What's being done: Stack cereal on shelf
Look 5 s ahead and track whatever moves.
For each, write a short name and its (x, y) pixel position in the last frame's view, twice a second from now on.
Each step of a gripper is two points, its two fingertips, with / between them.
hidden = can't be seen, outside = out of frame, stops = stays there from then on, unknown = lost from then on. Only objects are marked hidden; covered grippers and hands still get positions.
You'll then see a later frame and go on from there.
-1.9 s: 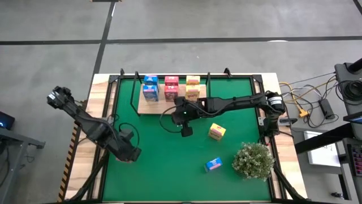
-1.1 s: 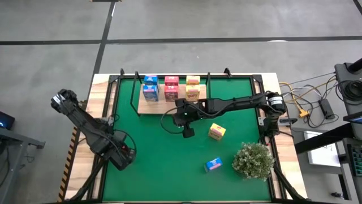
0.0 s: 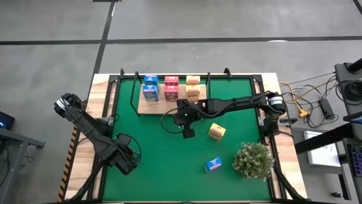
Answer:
red cereal box: hidden (147, 143) (168, 117) (169, 110) (170, 105) stops
robot's left gripper: (121, 151)/(127, 154) (139, 138)/(142, 145) (159, 113)/(159, 121) (166, 103)/(166, 110) (167, 100)/(167, 107) (167, 100)/(168, 107) (169, 100)/(169, 109) (170, 95)/(170, 105) (164, 96)/(165, 106) (158, 103)/(160, 109) (159, 107)/(160, 109)
robot's right gripper: (175, 122)/(175, 122) (180, 121)/(180, 121) (190, 120)/(190, 120) (191, 124)/(191, 124) (191, 124)/(191, 124) (191, 124)/(191, 124) (191, 124)/(191, 124) (191, 123)/(191, 123) (190, 120)/(190, 120) (186, 110)/(186, 110) (186, 104)/(186, 104)

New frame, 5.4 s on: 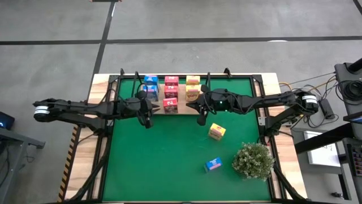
robot's left gripper: (160, 107)/(160, 108) (160, 106)/(160, 108) (160, 107)/(160, 109) (162, 105)/(162, 107) (164, 104)/(164, 105) (166, 115)/(166, 116) (166, 110)/(167, 111) stops
robot's right gripper: (186, 104)/(186, 104) (186, 104)/(186, 104) (186, 105)/(186, 105) (186, 105)/(186, 105) (186, 105)/(186, 105) (185, 105)/(185, 105) (183, 104)/(183, 104) (182, 107)/(182, 107) (177, 108)/(177, 108) stops

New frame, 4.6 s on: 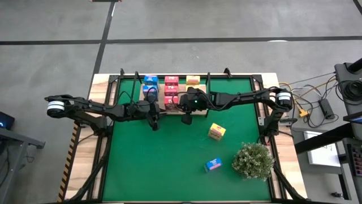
yellow cereal box: (217, 131) (217, 131) (217, 131) (217, 131) (217, 131) (217, 131) (217, 131) (217, 131) (217, 131) (216, 131) (208, 130)
robot's right gripper: (176, 106)/(176, 106) (177, 106)/(177, 106) (177, 106)/(177, 106) (177, 106)/(177, 106) (178, 108)/(178, 108) (204, 114)/(204, 114) (214, 125)/(217, 121) (217, 133)/(221, 123) (216, 133)/(220, 124) (214, 131)/(217, 125) (213, 130)/(215, 126)

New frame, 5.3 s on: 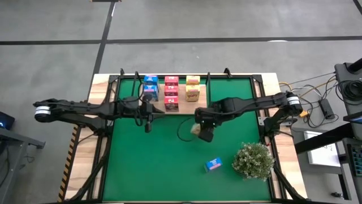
yellow cereal box: (199, 129) (189, 109) (191, 107) (192, 105) stops
robot's left gripper: (165, 114)/(165, 115) (165, 113)/(165, 114) (162, 110)/(162, 111) (158, 107)/(158, 108) stops
robot's right gripper: (204, 128)/(205, 123) (195, 109)/(196, 104) (194, 107)/(194, 102) (192, 104)/(192, 100) (192, 104)/(192, 100) (192, 105)/(192, 100) (191, 106)/(191, 99) (187, 102)/(187, 95) (184, 100)/(184, 100) stops

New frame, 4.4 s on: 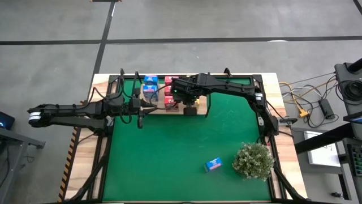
robot's left gripper: (157, 106)/(157, 108) (157, 106)/(157, 108) (157, 106)/(157, 108) (157, 107)/(158, 108) (158, 121)/(157, 123) (159, 136)/(158, 138) (162, 136)/(161, 137) stops
robot's right gripper: (185, 100)/(185, 100) (185, 100)/(185, 100) (185, 100)/(185, 100) (185, 117)/(185, 117) (196, 156)/(196, 156) (207, 172)/(207, 172) (211, 164)/(211, 164) (212, 158)/(212, 158) (212, 162)/(211, 154) (217, 169)/(214, 156) (216, 168)/(214, 159)

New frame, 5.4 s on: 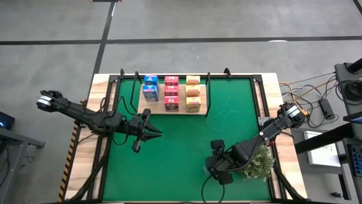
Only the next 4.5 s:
blue cereal box: (212, 166) (185, 153) (160, 139) (149, 116) (151, 103) (151, 103) (152, 104) (153, 104) (155, 105) (157, 105)
robot's left gripper: (162, 133)/(161, 135) (151, 127)/(151, 129) (137, 119)/(137, 121) (130, 115)/(129, 117) (130, 115)/(129, 117) (129, 114)/(128, 117) (129, 115)/(128, 117) (129, 115)/(129, 117) (136, 112)/(136, 114) (146, 106)/(147, 110)
robot's right gripper: (214, 167)/(213, 161) (193, 160)/(193, 154) (168, 137)/(167, 131) (154, 116)/(153, 110) (154, 100)/(154, 95) (154, 102)/(154, 97) (153, 102)/(153, 97) (152, 103)/(153, 97) (152, 102)/(153, 94) (169, 107)/(168, 99)

